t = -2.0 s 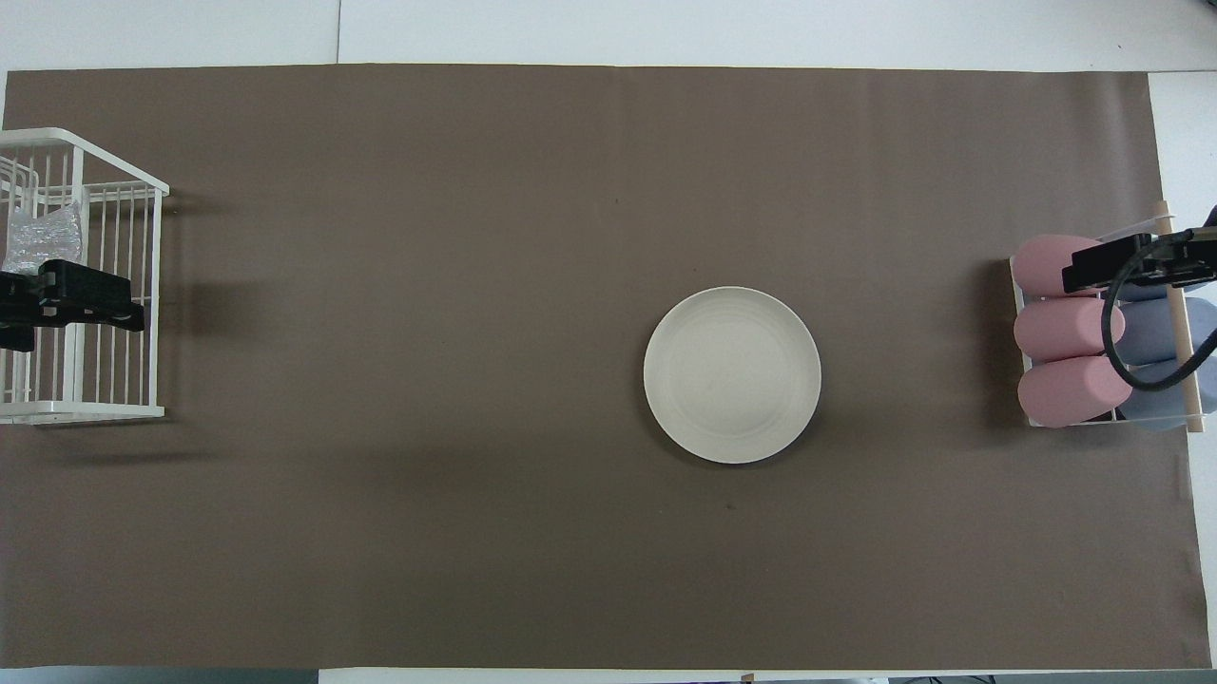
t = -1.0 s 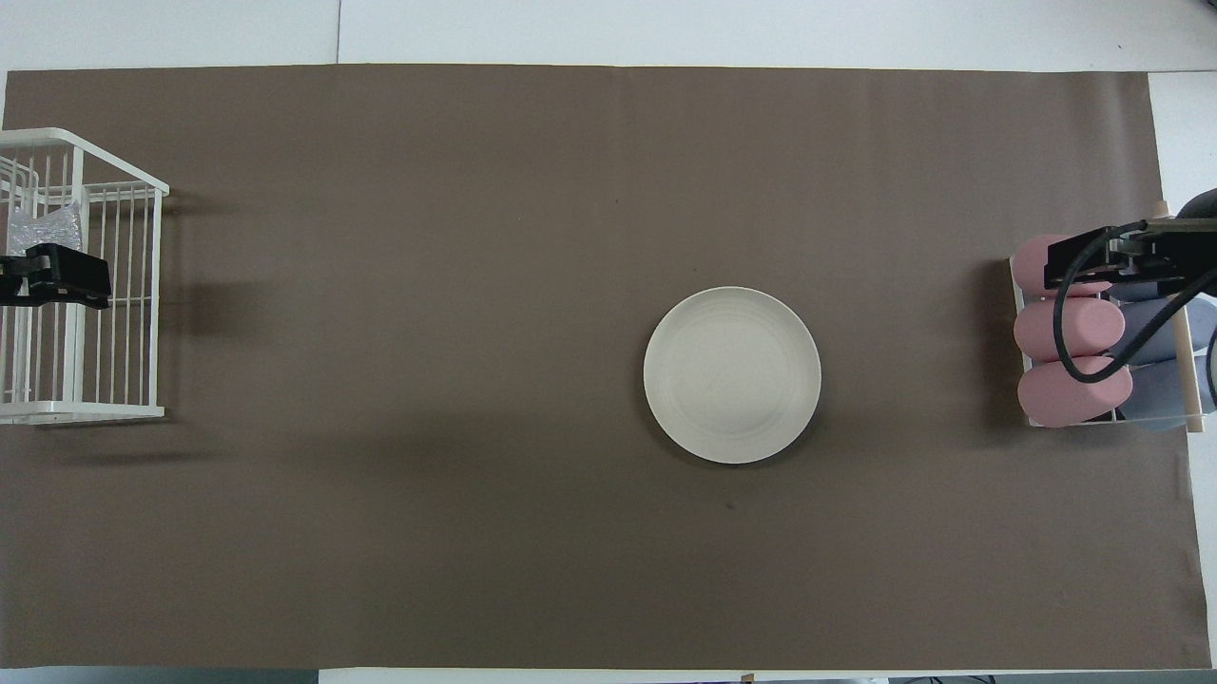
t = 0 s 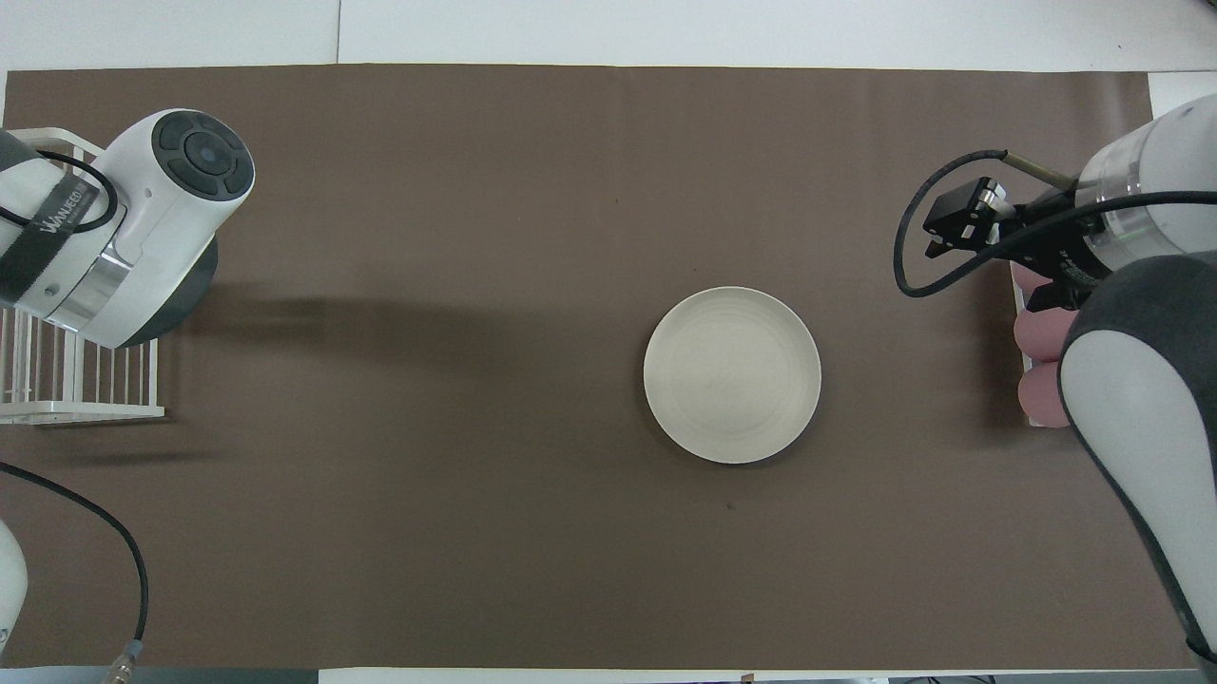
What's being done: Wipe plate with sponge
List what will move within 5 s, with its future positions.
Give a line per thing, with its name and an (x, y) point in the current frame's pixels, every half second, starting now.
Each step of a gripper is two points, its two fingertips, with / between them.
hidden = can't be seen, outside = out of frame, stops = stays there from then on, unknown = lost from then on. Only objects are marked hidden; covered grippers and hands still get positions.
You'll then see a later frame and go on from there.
silver mesh sponge: hidden hidden hidden hidden hidden (283, 262) (377, 303) (449, 357) (469, 389) (476, 398) (480, 403)
robot's left gripper: (121, 250)/(17, 244) (101, 244)/(5, 238) (71, 234)/(40, 232) (44, 213)/(37, 212) (116, 227)/(110, 228) (233, 228)/(229, 231) (363, 265)/(362, 269) (442, 336)/(442, 338) (460, 370)/(461, 371) (469, 375)/(469, 377) (473, 381)/(473, 383)
robot's right gripper: (1028, 294)/(934, 245) (956, 242)/(869, 185) (838, 291)/(770, 212) (809, 305)/(746, 221) (775, 325)/(716, 238) (730, 354)/(678, 262) (680, 385)/(639, 287) (582, 430)/(558, 331) (532, 436)/(516, 338) (523, 443)/(507, 349) (517, 412)/(513, 387)

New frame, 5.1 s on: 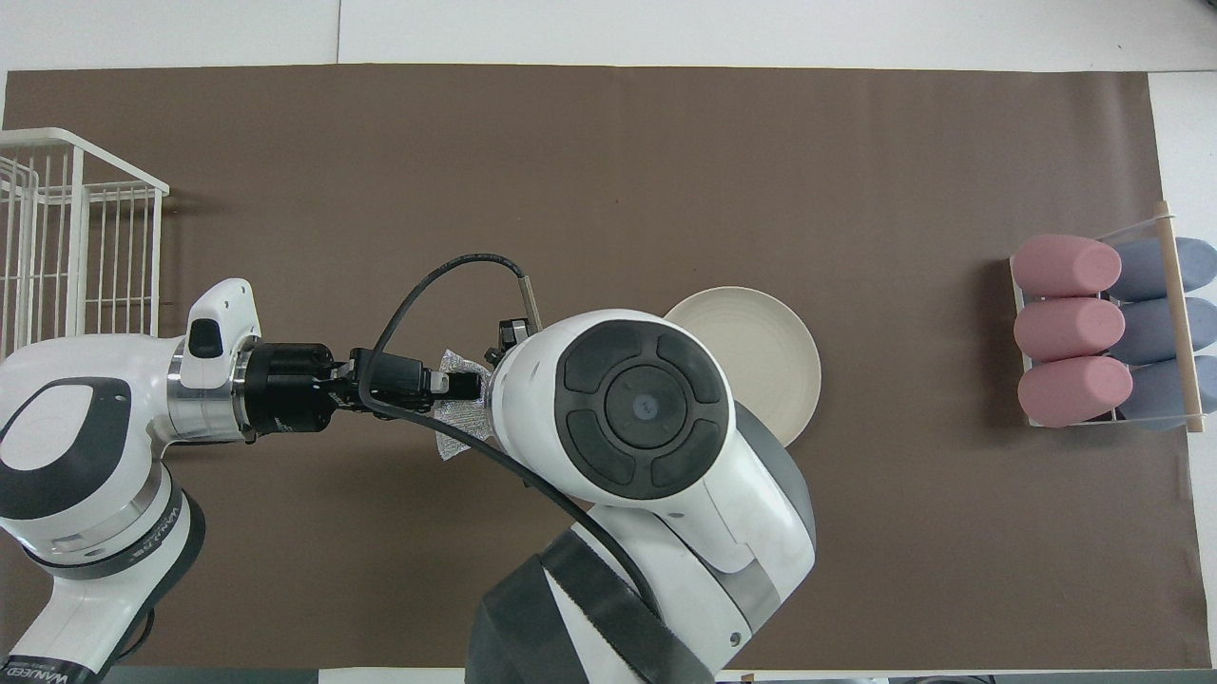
silver mesh sponge: (481, 405) (542, 400) (624, 394) (677, 404) (700, 411) (737, 394) (708, 403) (743, 387) (710, 401) (681, 414) (672, 405)
robot's left gripper: (474, 383)/(474, 384) (467, 375)/(473, 395) (455, 369)/(465, 397) (452, 374)/(438, 395) (393, 378)/(361, 391) (348, 393)/(305, 399) (346, 388)/(302, 395) (346, 380)/(300, 388) (350, 371)/(303, 382) (358, 371)/(311, 383) (359, 369)/(312, 382)
robot's right gripper: (516, 407)/(514, 391) (548, 408)/(546, 399) (645, 388)/(643, 381) (698, 396)/(695, 389) (725, 403)/(721, 397) (775, 375)/(771, 370) (708, 398)/(704, 392) (781, 364)/(777, 358) (736, 383)/(732, 377) (700, 397)/(697, 392) (699, 391)/(695, 385)

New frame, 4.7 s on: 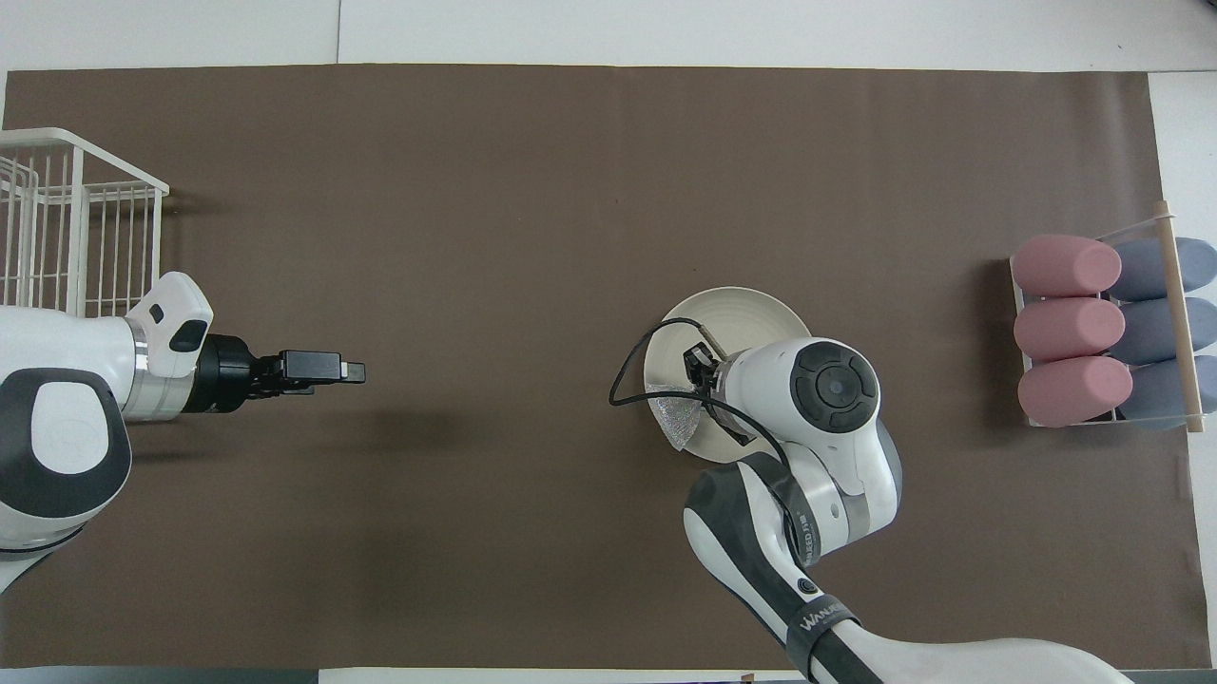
silver mesh sponge: (681, 414) (668, 401) (661, 414) (640, 428) (635, 431) (635, 431) (635, 434) (636, 435) (631, 431) (597, 426) (529, 435)
robot's left gripper: (358, 370)/(312, 382) (361, 363)/(315, 377) (399, 334)/(379, 360) (440, 357)/(432, 381) (560, 393)/(538, 408) (621, 411)/(592, 422) (622, 422)/(618, 425) (620, 424)/(619, 425) (617, 417)/(615, 418) (577, 423)/(575, 424) (517, 431)/(514, 432)
robot's right gripper: (702, 396)/(698, 390) (695, 387)/(691, 381) (690, 400)/(686, 391) (667, 423)/(663, 414) (665, 421)/(662, 412) (665, 421)/(662, 412) (665, 421)/(662, 412) (667, 426)/(660, 409) (725, 458)/(667, 384) (868, 389)/(784, 335) (990, 348)/(899, 319)

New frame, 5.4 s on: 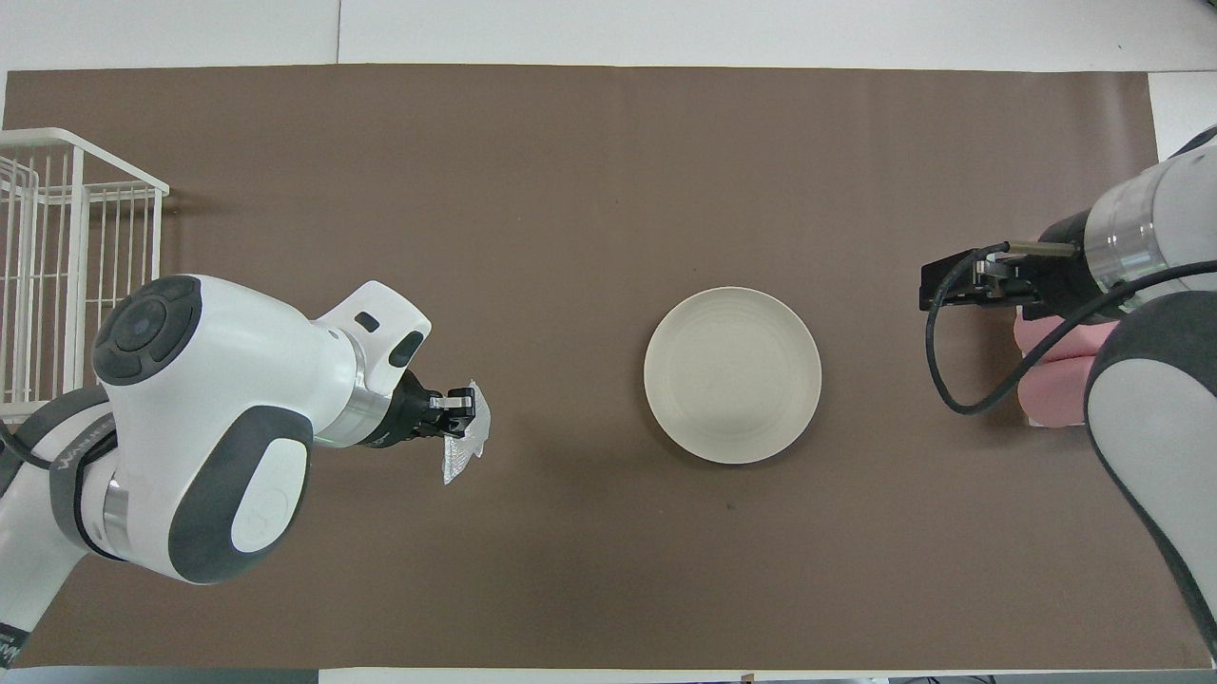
silver mesh sponge: (466, 429) (343, 433) hidden (42, 386) hidden hidden hidden (46, 266) (46, 267) hidden hidden
robot's left gripper: (459, 426)/(456, 427) (347, 418)/(342, 418) (215, 404)/(210, 404) (117, 376)/(112, 375) (32, 313)/(27, 312) (34, 249)/(29, 247) (46, 252)/(42, 251) (52, 254)/(48, 254) (72, 255)/(31, 251) (100, 249)/(2, 239) (93, 239)/outside
robot's right gripper: (1021, 308)/(925, 299) (1066, 282)/(971, 283) (1110, 284)/(1016, 287) (1136, 270)/(1036, 274) stops

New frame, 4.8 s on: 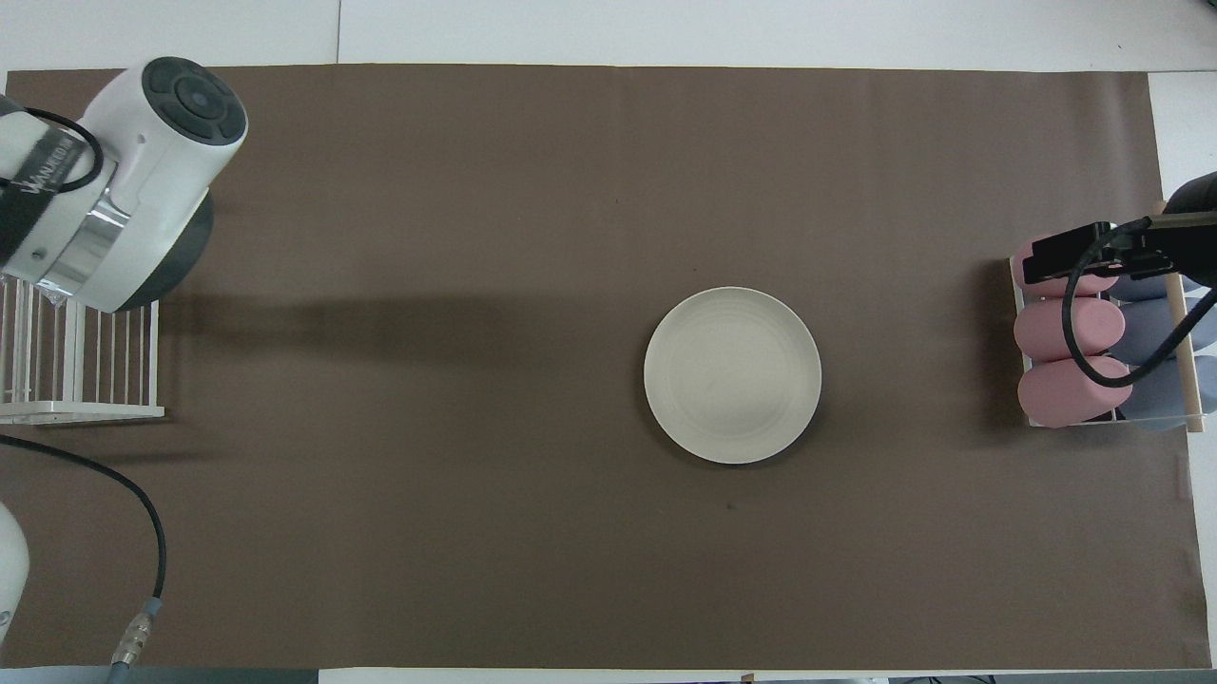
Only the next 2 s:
robot's left gripper: (101, 246)/outside (103, 247)/outside (102, 300)/outside (149, 329)/(46, 349) (148, 322)/(44, 342)

